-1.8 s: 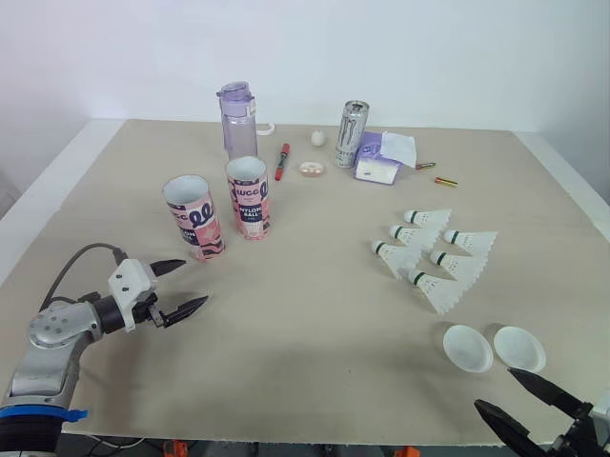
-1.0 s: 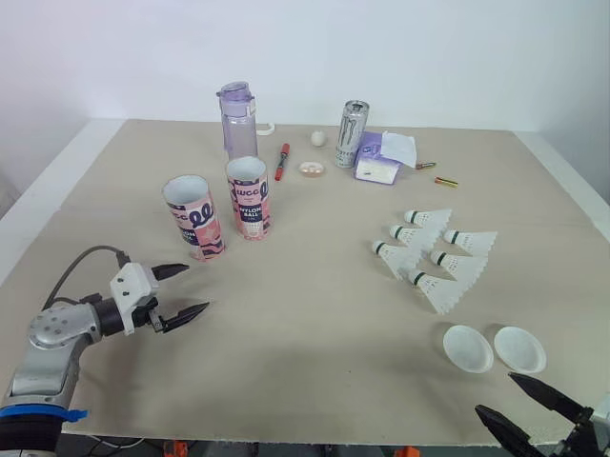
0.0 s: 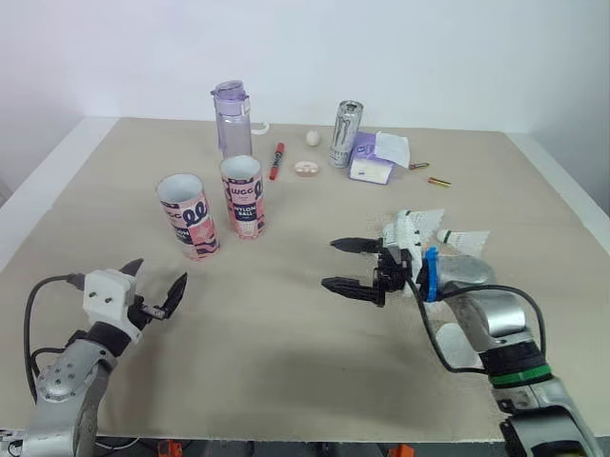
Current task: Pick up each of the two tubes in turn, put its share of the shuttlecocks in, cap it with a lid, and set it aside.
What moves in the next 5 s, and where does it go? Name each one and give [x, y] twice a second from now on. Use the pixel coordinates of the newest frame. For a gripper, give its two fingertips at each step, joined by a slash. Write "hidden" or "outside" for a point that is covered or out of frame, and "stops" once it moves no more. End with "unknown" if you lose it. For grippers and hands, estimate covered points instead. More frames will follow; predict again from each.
pink shuttlecock tube: [189, 218] [186, 217] [183, 216] [183, 214] [186, 211] [199, 218] [234, 238] [270, 258] [305, 278] [312, 275] [315, 275]
white shuttlecock: [454, 264] hidden hidden hidden hidden [453, 263] [454, 264] [455, 265] [456, 266] [460, 268] [465, 268]
left gripper: [144, 259]/[187, 272] [155, 248]/[197, 261] [166, 237]/[208, 249] [176, 226]/[218, 239] [179, 220]/[221, 234] [190, 227]/[225, 243] [221, 244]/[243, 266] [252, 261]/[261, 288] [282, 278]/[279, 310] [289, 276]/[287, 309] [292, 276]/[290, 310]
right gripper: [320, 282]/[330, 244] [317, 279]/[326, 241] [314, 277]/[323, 239] [312, 275]/[322, 237] [314, 277]/[323, 239] [321, 286]/[332, 246] [336, 298]/[351, 258] [352, 310]/[370, 270] [367, 322]/[390, 282] [419, 313]/[453, 293] [417, 298]/[454, 290]

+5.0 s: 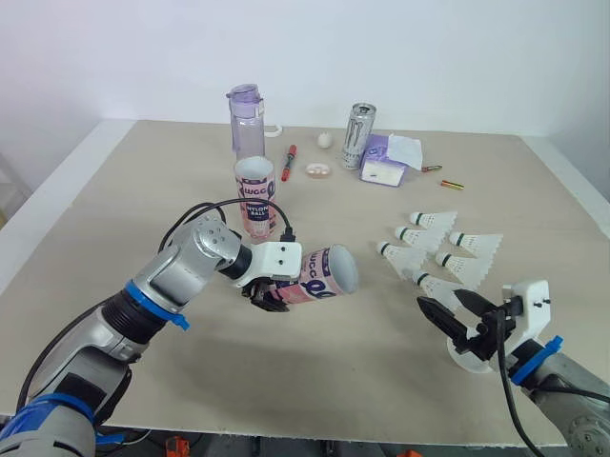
pink shuttlecock tube: [315, 275] [315, 273] [317, 271] [318, 269] [320, 268] [322, 267] stops
white shuttlecock: [441, 290] [442, 289] [461, 264] [466, 245] [421, 251] [375, 257] [338, 262] [338, 262] [338, 262] [339, 262] hidden
white shuttlecock: [403, 259] [403, 259] [403, 259] [404, 259] [406, 259] [408, 260] [410, 260] [410, 260] [415, 258] [419, 233] [395, 246]
left gripper: [292, 276]/[290, 310] [292, 275]/[291, 308] [293, 274]/[292, 307] [294, 272]/[294, 305] [296, 272]/[296, 305] [298, 271]/[298, 304] stops
right gripper: [417, 298]/[454, 290] [409, 288]/[445, 288] [432, 270]/[454, 268] [448, 256]/[460, 252] [433, 261]/[453, 253] [417, 266]/[445, 254] [399, 269]/[434, 258] [382, 267]/[416, 265] [394, 259]/[410, 258] [396, 237]/[408, 234] [378, 259]/[386, 253]

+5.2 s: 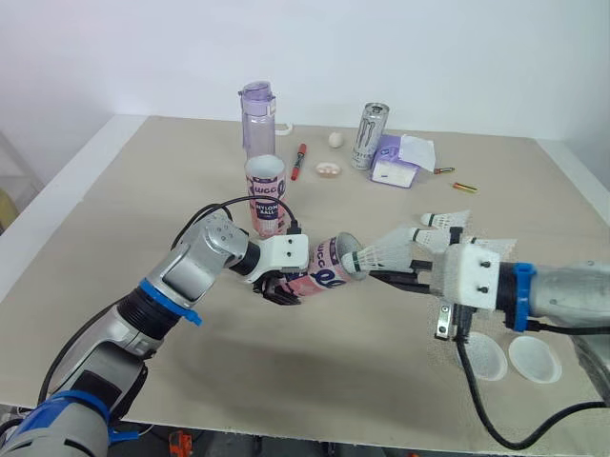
white shuttlecock: [382, 255] [342, 260] [342, 260] [342, 260] [342, 260] [342, 260] [344, 260] [346, 259] hidden hidden hidden
white shuttlecock: hidden hidden [476, 274] [476, 274] [476, 273] [476, 273] [442, 264] [398, 252] [351, 258] [349, 258] hidden
right gripper: [369, 273]/[375, 266] [358, 280]/[365, 239] [492, 255]/[535, 249] [475, 273]/[512, 271] [453, 273]/[488, 274] [456, 275]/[473, 275] [427, 273]/[436, 269] [388, 269]/[394, 262] [360, 282]/[364, 236] [341, 263]/[342, 246] [330, 256]/[330, 250]

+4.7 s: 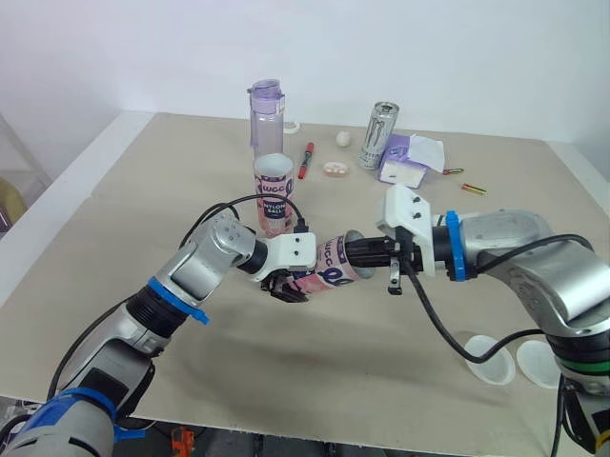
pink shuttlecock tube: [332, 264] [329, 263] [326, 261] [331, 262] [340, 266] [348, 278] stops
white plastic lid: [490, 361] [487, 358] [484, 355] [487, 358] [492, 362] [490, 361] [493, 364] [493, 364] [491, 361] [461, 324] [401, 269]
left gripper: [309, 268]/[309, 301] [307, 266]/[307, 299] [305, 264]/[305, 298] [315, 265]/[316, 300] [333, 270]/[336, 307] [351, 281]/[355, 321] [354, 283]/[357, 324] stops
right gripper: [334, 256]/[334, 249] [328, 257]/[327, 250] [322, 257]/[320, 250] [359, 257]/[359, 251] [417, 263]/[421, 257] [446, 295]/[450, 286] [477, 332]/[488, 310] [484, 350]/[500, 318] [483, 350]/[492, 331] [457, 306]/[461, 299] [394, 248]/[397, 240]

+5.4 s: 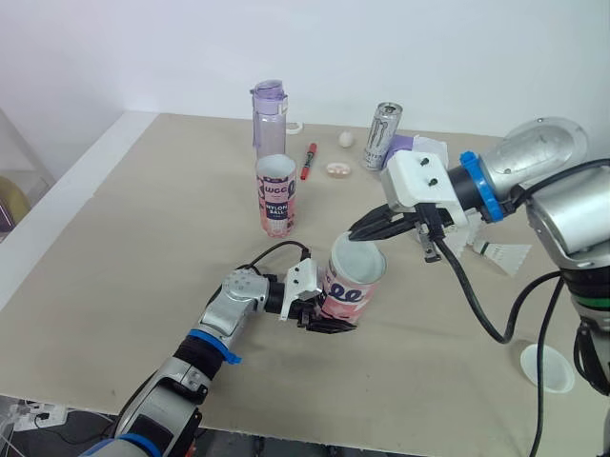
white plastic lid: [359, 257] [359, 236] [360, 242] [361, 256] [361, 260] [359, 259] [356, 257] [355, 257] [355, 258] [352, 260] [346, 261]
left gripper: [355, 285]/[357, 328] [354, 285]/[356, 327] [354, 285]/[356, 327] [354, 285]/[356, 327] [354, 285]/[356, 327] [353, 284]/[356, 325] [353, 283]/[356, 324] [353, 282]/[356, 323] [353, 282]/[356, 324] [347, 280]/[351, 330] [335, 279]/[336, 328]
right gripper: [348, 238]/[349, 230] [350, 214]/[351, 205] [352, 222]/[353, 213] [354, 238]/[354, 229] [353, 244]/[352, 235] [348, 249]/[348, 241] [343, 255]/[342, 248] [346, 251]/[346, 244] [363, 231]/[364, 225] [387, 287]/[392, 269] [369, 323]/[377, 285]

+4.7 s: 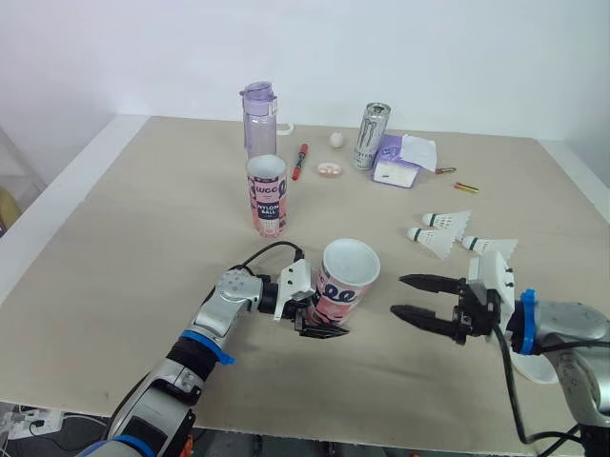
pink shuttlecock tube: [344, 282] [338, 283] [338, 283] [333, 281] [356, 274] [404, 273] [517, 300] [607, 323] [604, 327] [599, 327] [599, 324]
white plastic lid: [352, 261] [342, 262] [342, 262] [334, 262] [362, 252] [391, 243] hidden hidden hidden hidden hidden
left gripper: [346, 280]/[350, 332] [327, 279]/[327, 326] [298, 287]/[295, 333] [294, 287]/[295, 334] [295, 285]/[298, 332] [297, 282]/[302, 331] [303, 284]/[307, 333] [307, 285]/[311, 335] [310, 288]/[314, 338] [312, 289]/[315, 339] [313, 283]/[317, 331]
right gripper: [390, 308]/[398, 278] [356, 332]/[362, 289] [324, 327]/[334, 285] [305, 322]/[317, 282] [320, 309]/[334, 274] [364, 302]/[380, 271] [494, 319]/[508, 295] [596, 333]/[608, 314] [584, 331]/[608, 314] [575, 330]/[608, 315] [525, 313]/[576, 317]

